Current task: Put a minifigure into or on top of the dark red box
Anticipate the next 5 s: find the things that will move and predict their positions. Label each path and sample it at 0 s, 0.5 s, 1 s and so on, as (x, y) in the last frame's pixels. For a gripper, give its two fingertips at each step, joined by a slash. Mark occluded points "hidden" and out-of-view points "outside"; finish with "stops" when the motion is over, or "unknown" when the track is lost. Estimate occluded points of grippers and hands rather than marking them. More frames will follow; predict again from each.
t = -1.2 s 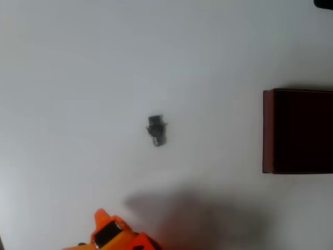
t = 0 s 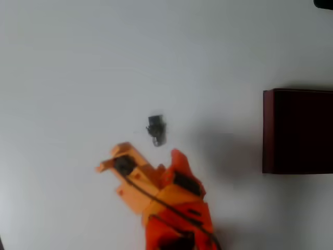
orange robot gripper: (161, 165)/(175, 150) (157, 153)/(175, 141) (152, 140)/(175, 132) (150, 135)/(172, 128) (151, 133)/(165, 129) (151, 131)/(163, 128) (157, 128)/(168, 125) (206, 122)/(218, 117) (307, 126)/(320, 121) (311, 131)/(328, 123) (241, 156)/(253, 147)

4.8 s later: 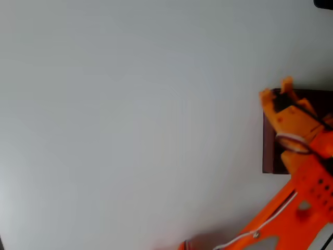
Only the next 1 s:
orange robot gripper: (304, 131)/(323, 121) (146, 194)/(149, 186) (113, 211)/(111, 206)

